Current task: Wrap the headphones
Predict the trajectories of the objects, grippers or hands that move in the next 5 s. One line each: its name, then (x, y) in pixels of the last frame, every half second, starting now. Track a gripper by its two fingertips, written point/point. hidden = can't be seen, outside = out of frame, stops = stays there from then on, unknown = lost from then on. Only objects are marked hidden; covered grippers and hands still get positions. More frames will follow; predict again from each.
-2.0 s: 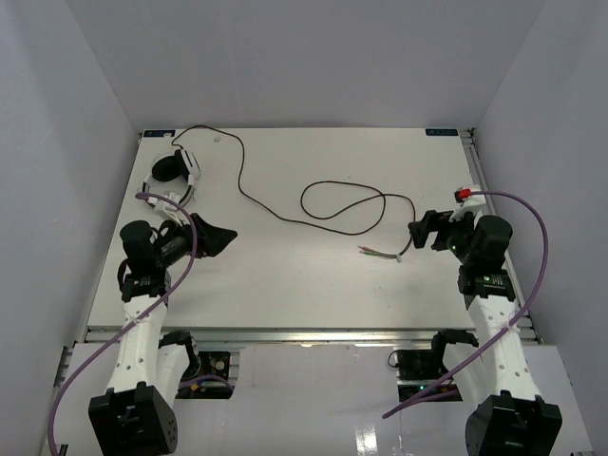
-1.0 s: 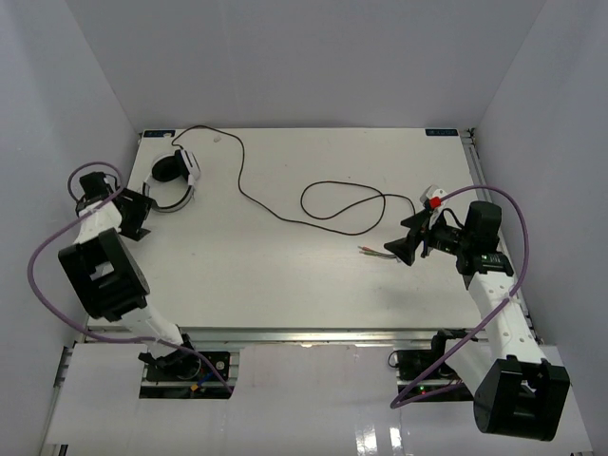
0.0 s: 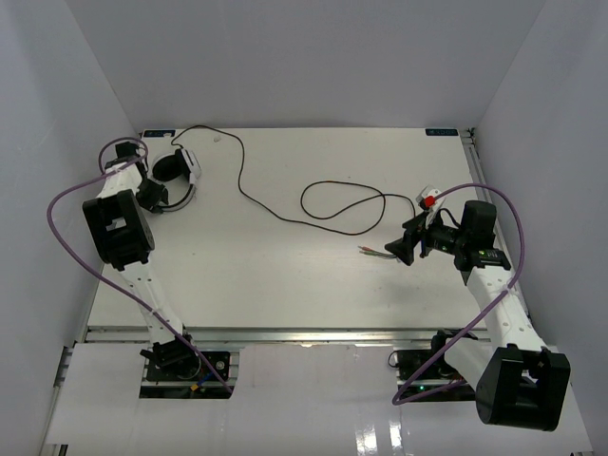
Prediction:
white and black headphones: (174, 178) (205, 174) (280, 163) (295, 168) (303, 172) (304, 178) (308, 178) (313, 160) (307, 129) (293, 89) (281, 75)
black headphone cable: (309, 198) (318, 200) (341, 207) (348, 212) (354, 217) (355, 218) (355, 221) (353, 220) (350, 217) (347, 211) (347, 209)
robot's left gripper: (160, 213)/(166, 204) (164, 209)/(164, 209) (241, 165)/(241, 165) (253, 165)/(253, 165) (261, 171)/(261, 171) (263, 184)/(264, 184) (276, 193)/(276, 193) (284, 163)/(284, 163) (283, 136)/(283, 136) (267, 99)/(267, 99) (245, 85)/(245, 85)
robot's right gripper: (385, 245)/(401, 225) (384, 249)/(399, 227) (380, 243)/(391, 211) (369, 221)/(375, 188) (344, 192)/(355, 162) (341, 177)/(341, 176) (343, 189)/(343, 189) (327, 218)/(327, 218) (321, 233)/(312, 210) (326, 248)/(319, 224) (317, 234)/(317, 234)

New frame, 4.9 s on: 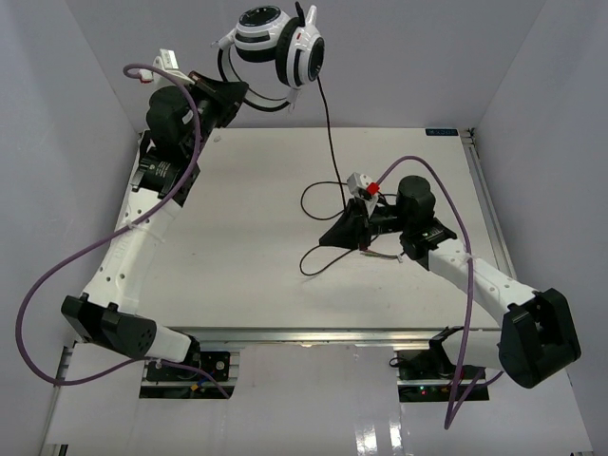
white and black headphones: (274, 55) (303, 129) (313, 194) (306, 216) (307, 230) (313, 236) (322, 243) (331, 234) (341, 217) (336, 216) (320, 226)
black headphone cable: (345, 207) (351, 214) (362, 223) (366, 224) (365, 221) (367, 223) (367, 225) (368, 227) (368, 229) (366, 234) (361, 242)
robot's left gripper: (245, 84)/(245, 84) (266, 134)/(266, 134) (281, 190)/(281, 190) (266, 189)/(267, 189) (272, 201)/(272, 201) (281, 209)/(281, 209) (290, 217)/(290, 217) (293, 207)/(293, 207) (306, 190)/(306, 190) (307, 172)/(307, 172) (287, 193)/(287, 193)
robot's right gripper: (318, 241)/(318, 240) (318, 211)/(318, 211) (356, 179)/(356, 179) (360, 179)/(360, 178) (357, 174)/(357, 172) (343, 177)/(343, 176) (334, 178)/(334, 177) (345, 194)/(346, 194) (332, 199)/(332, 197) (328, 209)/(327, 203) (337, 197)/(336, 192)

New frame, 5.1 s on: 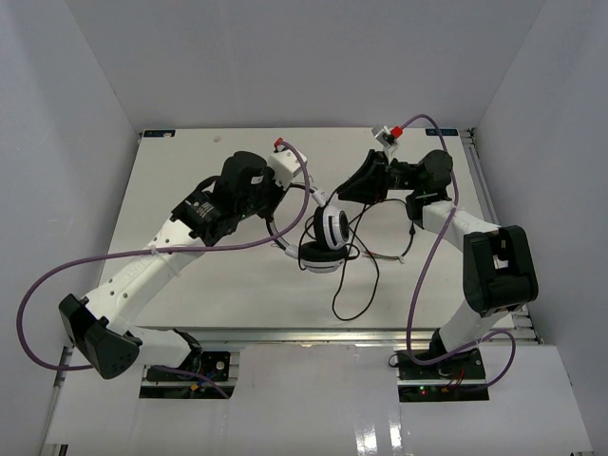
white and black headphones: (313, 231) (297, 250) (292, 250) (294, 247) (298, 242) (302, 241) (304, 240) (300, 244) (301, 245) (306, 243) (298, 257)
robot's left gripper: (281, 196)/(281, 197) (268, 210)/(268, 210) (262, 208)/(262, 209) (260, 208)/(260, 208) (261, 208)/(262, 208) (265, 207)/(265, 208) (262, 207)/(262, 207) (260, 211)/(260, 211) (259, 217)/(259, 217) (261, 217)/(261, 217) (258, 226)/(258, 227)
robot's right gripper: (337, 195)/(336, 190) (345, 182)/(345, 179) (349, 169)/(350, 165) (339, 234)/(347, 221) (329, 281)/(332, 256) (329, 277)/(333, 263) (334, 272)/(334, 271) (339, 268)/(340, 264) (344, 262)/(344, 262) (350, 256)/(350, 256) (349, 265)/(348, 265)

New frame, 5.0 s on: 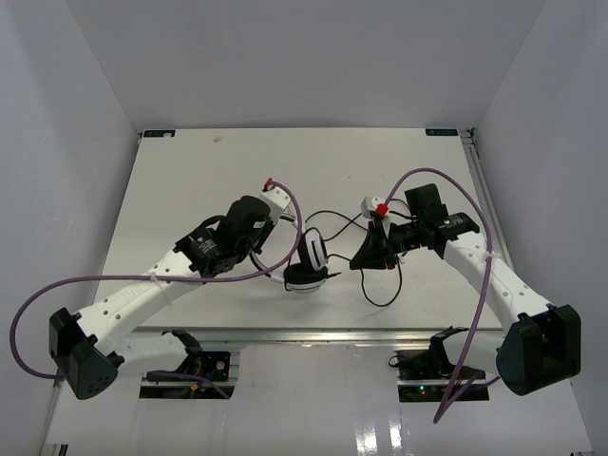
white and black headphones: (297, 256) (310, 272) (327, 225) (290, 149) (285, 142) (309, 204) (326, 237) (325, 237) (326, 214) (312, 156) (296, 126)
black headphone cable: (360, 247) (364, 243) (371, 240) (355, 223) (344, 213) (356, 218) (357, 231) (358, 232) (353, 224) (340, 203) (335, 197)
robot's left gripper: (258, 226)/(258, 227) (276, 239)/(276, 239) (283, 192)/(283, 192) (237, 142)/(237, 142) (244, 147)/(244, 147) (271, 214)/(271, 214) (292, 228)/(292, 228) (290, 226)/(290, 226) (290, 195)/(290, 195) (275, 163)/(275, 163) (246, 130)/(247, 129)
robot's right gripper: (349, 265)/(348, 265) (361, 233)/(361, 233) (366, 247)/(366, 247) (364, 254)/(364, 254) (350, 234)/(350, 233) (339, 178)/(339, 177) (329, 195)/(329, 195) (339, 200)/(339, 200) (325, 230)/(326, 215) (326, 258)/(323, 244) (330, 264)/(330, 263)

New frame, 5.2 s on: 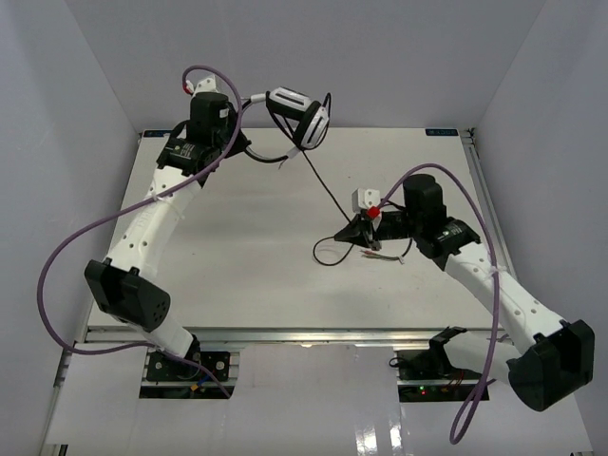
white and black headphones: (288, 123) (321, 221) (330, 211) (340, 201) (336, 125) (283, 89) (289, 187) (309, 240) (323, 208) (329, 157) (298, 118)
black headphone cable: (336, 201) (356, 234) (356, 228) (355, 223) (347, 181) (331, 190) (345, 215) (349, 231) (353, 221) (346, 203) (316, 166)
robot's left gripper: (244, 138)/(244, 138) (280, 210)/(280, 210) (289, 214)/(290, 214) (305, 181)/(305, 182) (303, 109)/(303, 110) (228, 96)/(229, 96) (242, 181)/(242, 181) (278, 216)/(278, 216) (289, 181)/(289, 182) (293, 145)/(293, 145) (253, 124)/(254, 124)
robot's right gripper: (333, 238)/(333, 238) (337, 182)/(337, 181) (353, 182)/(355, 179) (327, 230)/(327, 226) (322, 245)/(320, 237) (332, 253)/(332, 253) (334, 203)/(334, 203) (331, 187)/(331, 187) (343, 207)/(343, 206) (333, 217)/(333, 216) (324, 242)/(324, 241)

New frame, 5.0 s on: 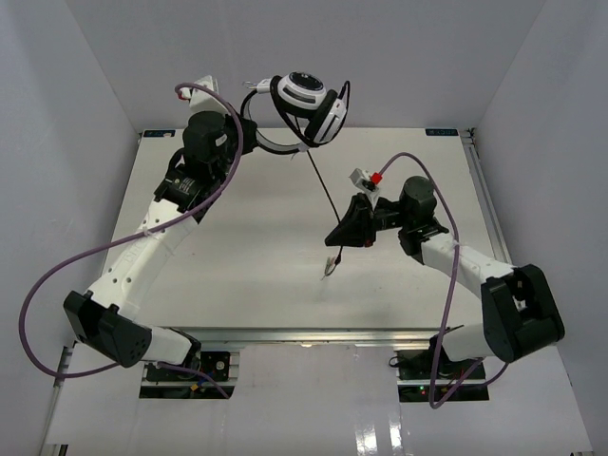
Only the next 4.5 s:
white and black headphones: (298, 113) (298, 179) (306, 236) (310, 252) (318, 227) (325, 210) (323, 197) (308, 201) (306, 211) (305, 209)
black headphone cable: (316, 163) (316, 196) (318, 240) (319, 255) (324, 235) (331, 219) (329, 206) (320, 209) (319, 216) (318, 215)
robot's left gripper: (253, 124)/(254, 124) (253, 174)/(254, 174) (267, 218)/(267, 219) (278, 227)/(278, 227) (283, 204)/(283, 204) (288, 190)/(288, 191) (275, 184)/(276, 184) (270, 217)/(271, 217) (272, 230)/(274, 229) (261, 218)/(286, 206)
robot's right gripper: (324, 242)/(324, 241) (318, 207)/(318, 207) (335, 203)/(336, 199) (334, 206)/(337, 198) (344, 231)/(350, 212) (335, 222)/(344, 207) (334, 218)/(334, 218) (331, 234)/(331, 234) (330, 240)/(333, 241) (359, 226)/(377, 221)

